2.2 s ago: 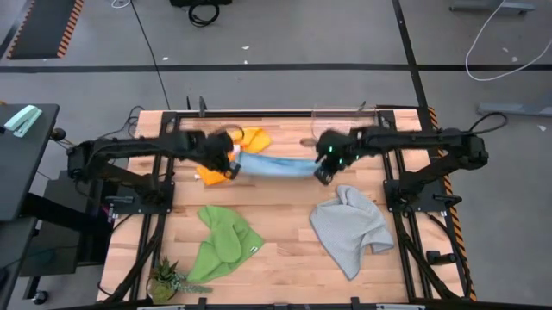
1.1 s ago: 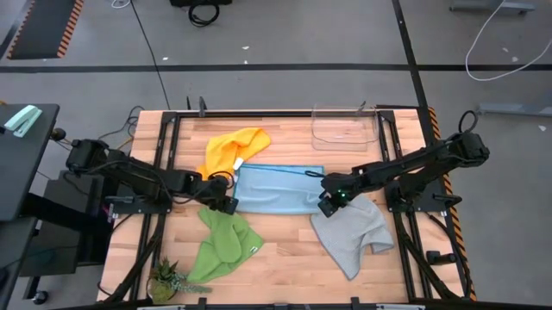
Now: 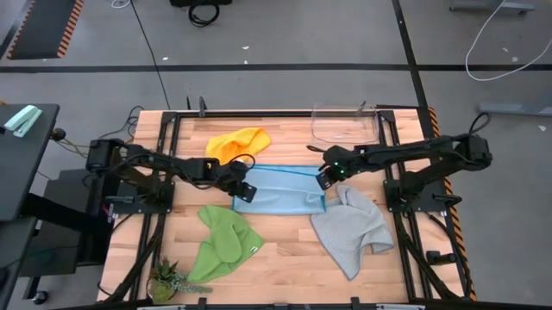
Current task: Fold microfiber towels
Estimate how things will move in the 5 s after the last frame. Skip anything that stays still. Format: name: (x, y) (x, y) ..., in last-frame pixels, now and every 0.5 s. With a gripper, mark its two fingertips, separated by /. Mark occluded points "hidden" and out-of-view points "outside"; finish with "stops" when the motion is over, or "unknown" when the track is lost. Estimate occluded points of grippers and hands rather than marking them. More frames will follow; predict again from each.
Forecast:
robot's right gripper: (323, 177)/(324, 177) (323, 178)/(323, 178) (317, 164)/(318, 164) (310, 150)/(310, 150) (314, 185)/(314, 185) (322, 193)/(327, 191) (322, 194)/(330, 193) (321, 185)/(329, 186) (317, 187)/(325, 188) (314, 188)/(320, 189) (312, 189)/(312, 189)

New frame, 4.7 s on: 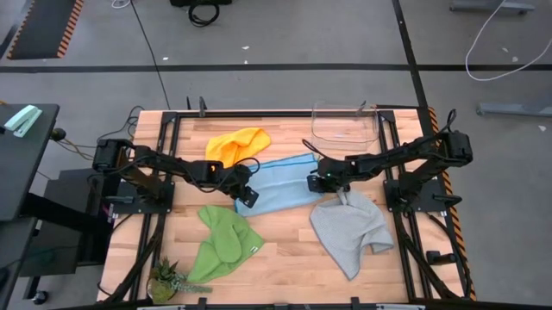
light blue microfiber towel: (279, 184) (277, 186) (270, 187) (263, 188) (265, 188) (269, 189) (268, 188) (267, 187) (265, 186) (263, 185) (259, 186)
robot's left gripper: (253, 197)/(254, 198) (253, 193)/(253, 193) (256, 180)/(256, 180) (270, 181)/(271, 181) (275, 182)/(276, 183) (288, 182)/(288, 182) (276, 169)/(276, 169) (245, 175)/(246, 176) (238, 177)/(239, 178) stops
robot's right gripper: (313, 190)/(316, 190) (312, 192)/(312, 192) (304, 185)/(304, 185) (292, 181)/(292, 181) (290, 193)/(290, 193) (298, 194)/(298, 194) (298, 192)/(298, 192) (289, 182)/(289, 182) (278, 185)/(278, 185) (258, 194)/(258, 194) (254, 197)/(254, 197)

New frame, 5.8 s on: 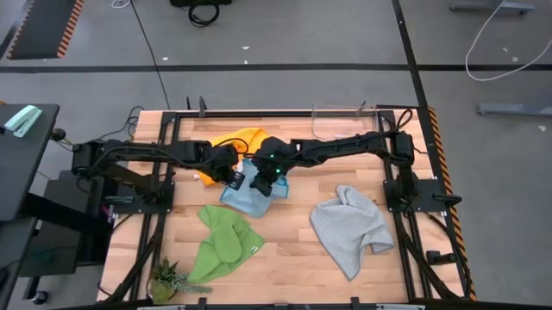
robot's left gripper: (232, 179)/(232, 179) (227, 188)/(227, 188) (234, 192)/(235, 193) (253, 207)/(254, 207) (263, 207)/(263, 207) (252, 205)/(252, 206) (246, 209)/(247, 209) (247, 209)/(248, 209) (247, 212)/(248, 212) stops
robot's right gripper: (250, 187)/(251, 184) (244, 185)/(245, 182) (246, 183)/(248, 180) (244, 178)/(246, 175) (245, 179)/(246, 177) (242, 175)/(244, 172) (241, 171)/(243, 168) (267, 175)/(269, 170) (268, 192)/(270, 187) (267, 186)/(269, 182) (265, 185)/(268, 180)

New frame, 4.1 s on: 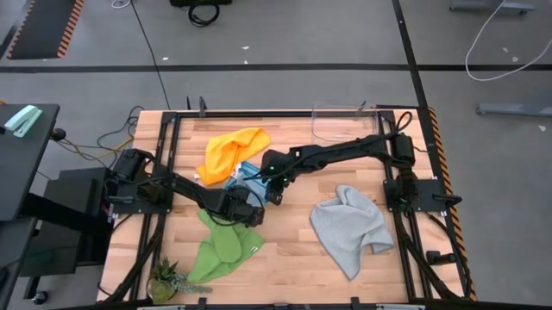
robot's left gripper: (247, 213)/(248, 213) (248, 214)/(248, 214) (248, 214)/(248, 214) (250, 215)/(251, 215) (250, 215)/(251, 215) (250, 216)/(250, 216) (248, 222)/(249, 222) (251, 220)/(251, 220) (251, 216)/(253, 217) (234, 195)/(235, 195) (234, 181)/(234, 182)
robot's right gripper: (267, 191)/(268, 186) (267, 187)/(269, 183) (265, 185)/(268, 180) (266, 193)/(268, 187) (262, 200)/(265, 195) (264, 179)/(264, 178) (262, 163)/(263, 162) (261, 165)/(264, 163) (261, 163)/(265, 158) (268, 181)/(268, 180) (279, 185)/(279, 185)

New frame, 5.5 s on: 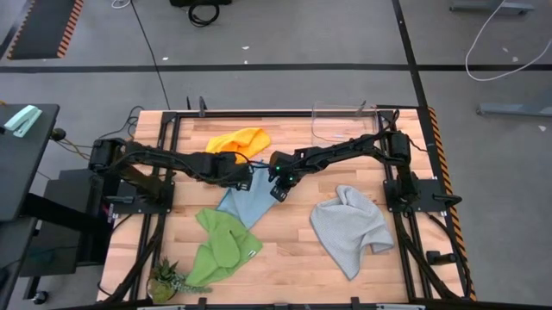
light blue microfiber towel: (249, 195) (258, 191) (267, 187) (272, 187) (275, 187) stops
robot's left gripper: (232, 178)/(236, 179) (229, 186)/(235, 187) (233, 181)/(237, 183) (238, 176)/(242, 178) (246, 181)/(249, 182) (261, 181)/(266, 182) (260, 179)/(267, 181) (260, 179)/(267, 180) (264, 177)/(271, 178) (273, 176)/(273, 176) (274, 186)/(274, 186)
robot's right gripper: (277, 190)/(278, 188) (285, 189)/(285, 187) (301, 180)/(301, 180) (311, 192)/(311, 192) (299, 173)/(301, 172) (300, 171)/(305, 166) (299, 174)/(304, 168) (298, 173)/(303, 168) (295, 172)/(301, 167) (295, 174)/(300, 168) (303, 180)/(309, 174)

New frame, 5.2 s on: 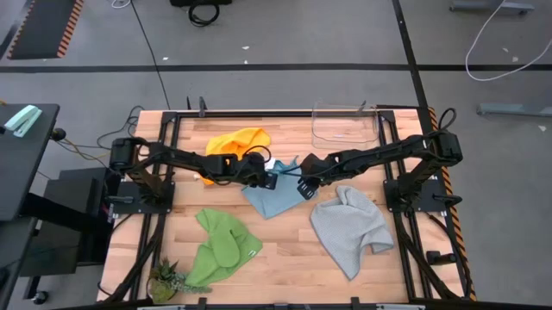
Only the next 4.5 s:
robot's left gripper: (271, 180)/(271, 180) (264, 188)/(264, 188) (251, 195)/(252, 195) (243, 194)/(249, 194) (239, 194)/(249, 195) (240, 201)/(248, 201) (244, 198)/(251, 200) (244, 198)/(251, 199) (245, 196)/(251, 197) (245, 202)/(250, 203)
robot's right gripper: (305, 182)/(310, 178) (305, 190)/(309, 186) (304, 191)/(307, 186) (304, 194)/(307, 189) (301, 194)/(304, 189) (301, 180)/(301, 180) (302, 190)/(302, 190) (304, 201)/(304, 201) (285, 199)/(285, 199) (287, 171)/(287, 171)

